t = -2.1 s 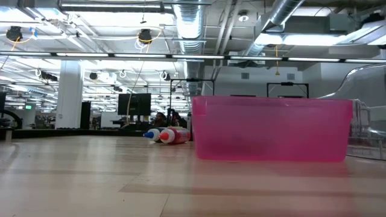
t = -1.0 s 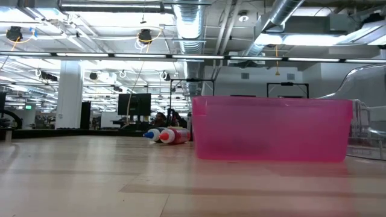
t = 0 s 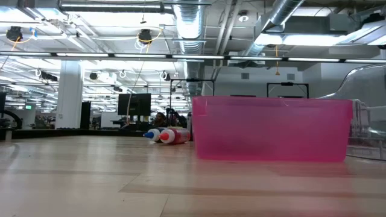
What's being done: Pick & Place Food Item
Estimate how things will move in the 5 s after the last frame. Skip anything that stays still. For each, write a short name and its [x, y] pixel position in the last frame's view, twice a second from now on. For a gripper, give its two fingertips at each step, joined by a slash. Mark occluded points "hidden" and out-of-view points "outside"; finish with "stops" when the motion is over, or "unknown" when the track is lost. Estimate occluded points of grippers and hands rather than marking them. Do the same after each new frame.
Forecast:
robot's right gripper: outside outside [339, 21]/[364, 31] [233, 28]/[246, 35] [274, 78]/[281, 77] [277, 107]/[285, 106] [273, 123]/[282, 122] [274, 131]/[284, 130] [270, 134]/[278, 134] [270, 128]/[276, 129] [270, 80]/[276, 84]

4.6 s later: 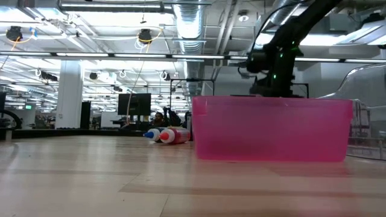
robot's right gripper: [268, 121]/[273, 122] [270, 65]/[276, 70] [292, 24]/[304, 36] outside outside outside outside outside outside outside outside

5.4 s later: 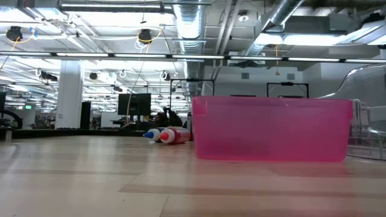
bottle with blue cap: [160, 134] [160, 134] [160, 134] [160, 134] [160, 134] [159, 135] [171, 84] [208, 43] [231, 18] [230, 3] hidden
robot's left gripper: outside [102, 57]/[105, 47] [136, 106]/[146, 101] [145, 130]/[158, 124] [142, 140]/[152, 137] [146, 139]/[154, 137] [158, 108]/[162, 104] [192, 50]/[193, 42] [219, 30]/[221, 22] [216, 15]/[218, 7] [213, 3]/outside
robot's right gripper: [273, 15]/[304, 25] outside outside outside outside outside outside outside outside outside outside

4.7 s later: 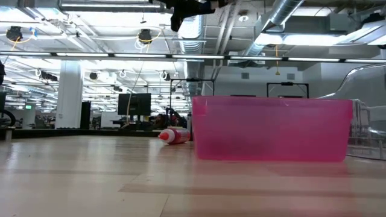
bottle with blue cap: [228, 0] hidden hidden hidden hidden hidden [378, 68] [382, 99] [373, 126] [366, 140] [366, 140]
robot's left gripper: [214, 9]/[216, 0] [214, 2]/outside [214, 2]/outside [214, 1]/outside [213, 4]/outside [177, 17]/outside [149, 22]/[153, 7] [149, 24]/[153, 7] [149, 25]/[154, 8] [131, 92]/[140, 81] [151, 132]/[163, 124]
robot's right gripper: outside outside outside outside outside outside/[258, 3] [347, 51]/[360, 52] [366, 101]/[382, 101] [347, 107]/[374, 110] [310, 74]/[336, 84] [294, 37]/[318, 49]

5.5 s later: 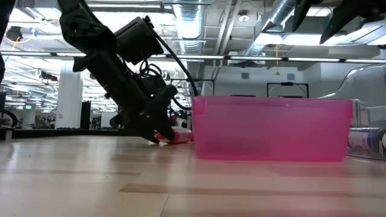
red bottle with red cap: [177, 136] [175, 113] [178, 34] [181, 20] [182, 12] [182, 10] [180, 7] [180, 8] [214, 19] [294, 30] [373, 42]
robot's left gripper: [156, 142]/[169, 140] [160, 120]/[165, 118] [163, 45]/[164, 35] [168, 31]/[169, 21] [172, 23]/[173, 13] [171, 22]/[173, 13] [171, 21]/[172, 11] [163, 8]/outside [132, 0]/outside [123, 1]/outside [129, 9]/outside
robot's right gripper: [295, 34]/[319, 46] [282, 27]/[304, 41] outside/[257, 19] outside outside/[203, 8] outside/[187, 19] outside/[187, 16] outside/[185, 11] [190, 24]/[198, 36] [274, 37]/[289, 46] [351, 45]/[369, 47]

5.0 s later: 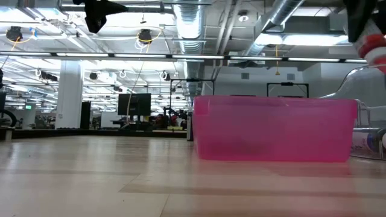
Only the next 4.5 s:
slim dark gray box: [192, 127] [192, 127] [192, 127] [192, 127] [192, 127] [192, 127] [205, 82] hidden hidden hidden
robot's left gripper: [129, 9]/outside [137, 24]/[138, 10] [171, 78]/[177, 71] [192, 89]/[197, 87] [189, 107]/[194, 107] [194, 112]/[199, 111] [202, 85]/[205, 81] [208, 1]/outside outside outside
robot's right gripper: [351, 45]/[369, 47] [347, 60]/[370, 62] [309, 47]/[331, 57] [290, 47]/[311, 57] [290, 47]/[311, 57] [290, 47]/[311, 57] [284, 40]/[303, 52] outside outside outside

